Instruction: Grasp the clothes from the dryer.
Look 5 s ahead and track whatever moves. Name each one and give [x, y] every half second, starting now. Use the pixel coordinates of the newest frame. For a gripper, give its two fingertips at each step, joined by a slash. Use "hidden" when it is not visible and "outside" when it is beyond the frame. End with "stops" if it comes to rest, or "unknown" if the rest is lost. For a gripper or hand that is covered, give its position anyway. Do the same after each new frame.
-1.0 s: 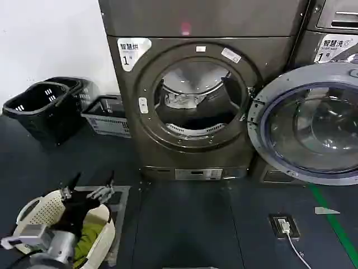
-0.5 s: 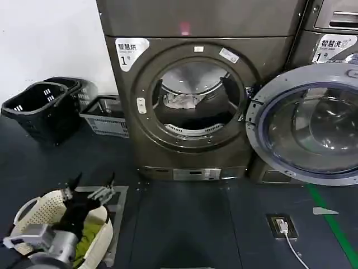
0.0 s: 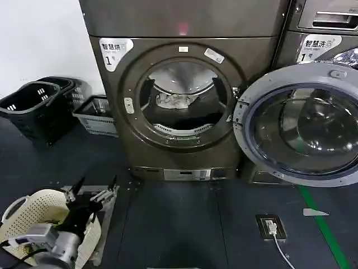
dark blue garment: [196, 123] [185, 123] [174, 123] [168, 123] [166, 128] [165, 135] [164, 143] [162, 152] [163, 156] stops
robot's left gripper: [90, 176]/[114, 174] [90, 176]/[114, 175] [92, 176]/[116, 175] [93, 175]/[117, 174] [97, 170]/[120, 170] [96, 169]/[120, 169] [95, 169]/[119, 169] [96, 168]/[119, 168] [106, 150]/[127, 151] [127, 119]/[144, 120] [138, 102]/[154, 103]

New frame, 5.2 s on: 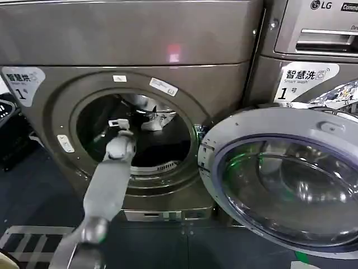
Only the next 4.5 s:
dark blue garment: [163, 156] [163, 156] [163, 156] [163, 156] [164, 156] [165, 156] [164, 155] [169, 145] [155, 127] [146, 122]
robot's left gripper: [142, 99]/[157, 100] [160, 104]/[173, 110] [172, 124]/[179, 135] [173, 143]/[174, 156] [173, 152]/[173, 166] [172, 160]/[172, 160] [181, 153]/[181, 153] [179, 125]/[179, 125] [157, 107]/[157, 107] [142, 106]/[142, 106]

